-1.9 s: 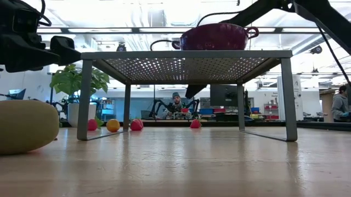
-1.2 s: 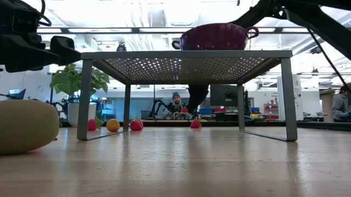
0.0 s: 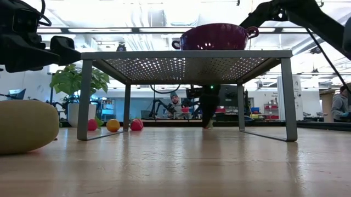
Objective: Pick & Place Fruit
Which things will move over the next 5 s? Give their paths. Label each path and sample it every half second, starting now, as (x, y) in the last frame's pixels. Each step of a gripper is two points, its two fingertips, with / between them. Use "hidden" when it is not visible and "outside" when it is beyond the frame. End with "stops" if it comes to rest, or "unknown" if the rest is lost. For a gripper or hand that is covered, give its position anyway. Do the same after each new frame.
red strawberry: (207, 125) (208, 125) (208, 125) (208, 123) (199, 89) hidden (210, 20) hidden hidden hidden hidden
robot's right gripper: (203, 127)/(204, 126) (208, 127)/(208, 126) (207, 127)/(207, 126) (207, 125)/(207, 125) (196, 93)/(196, 94) (197, 33)/(196, 37) (211, 25)/(207, 31) (211, 48)/(208, 53) (209, 36)/(204, 44) outside (275, 6)/(275, 6)

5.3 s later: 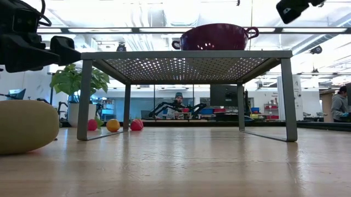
robot's left gripper: (81, 64)/(56, 68) (81, 64)/(56, 68) (80, 67)/(55, 72) (84, 36)/(61, 30) (86, 6)/outside (92, 42)/(93, 33) (87, 51)/(90, 51) (90, 74)/(90, 79) (86, 91)/(92, 94) (94, 103)/(92, 109) (95, 110)/(92, 115)
robot's right gripper: (280, 4)/(280, 4) (303, 3)/(303, 3) outside stops

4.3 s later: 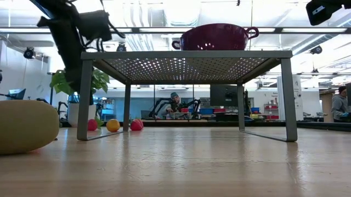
red strawberry: (93, 125) (93, 125) (93, 125) (93, 125) (93, 125) (93, 125) (93, 125) hidden hidden hidden (145, 17)
robot's left gripper: (91, 98)/(92, 103) (96, 108)/(93, 112) (94, 119)/(92, 124) (96, 126)/(94, 131) (93, 129)/(92, 132) (91, 129)/(90, 132) (91, 128)/(90, 131) (91, 114)/(92, 116) (93, 84)/(96, 82) (127, 43)/(129, 37) (150, 13)/(151, 5)

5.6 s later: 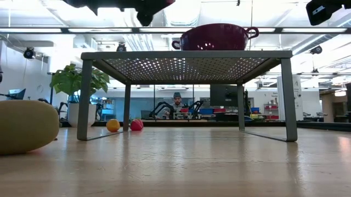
red strawberry: (168, 1) (186, 5) (193, 20) hidden hidden hidden hidden hidden hidden hidden hidden
robot's left gripper: outside (190, 2)/outside (197, 25)/(197, 18) (195, 38)/(195, 32) (194, 41)/(195, 31) (174, 13)/(174, 2) (141, 24)/(142, 15) (123, 18)/(122, 6) (94, 17)/(93, 2) (62, 44)/(60, 30) (36, 60)/(33, 48)

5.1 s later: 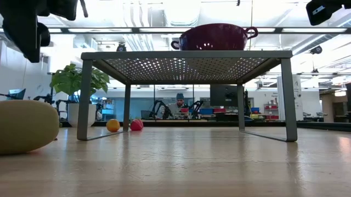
pinkish-red toy fruit: hidden hidden hidden hidden hidden hidden hidden hidden (40, 73) (46, 56) hidden
robot's left gripper: (35, 60)/(33, 48) (37, 60)/(31, 47) (43, 73)/(36, 62) (40, 98)/(31, 91) (37, 113)/(26, 109) (38, 133)/(26, 133) (37, 138)/(26, 139) (32, 134)/(23, 135) (38, 99)/(33, 95) (47, 63)/(43, 53) (59, 41)/(55, 28)

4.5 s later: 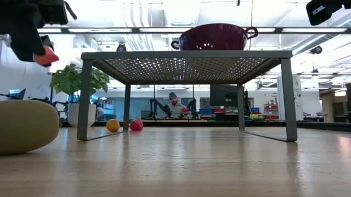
robot's left gripper: (47, 63)/(43, 53) (59, 41)/(55, 28) (89, 6)/outside outside outside outside outside outside outside outside outside

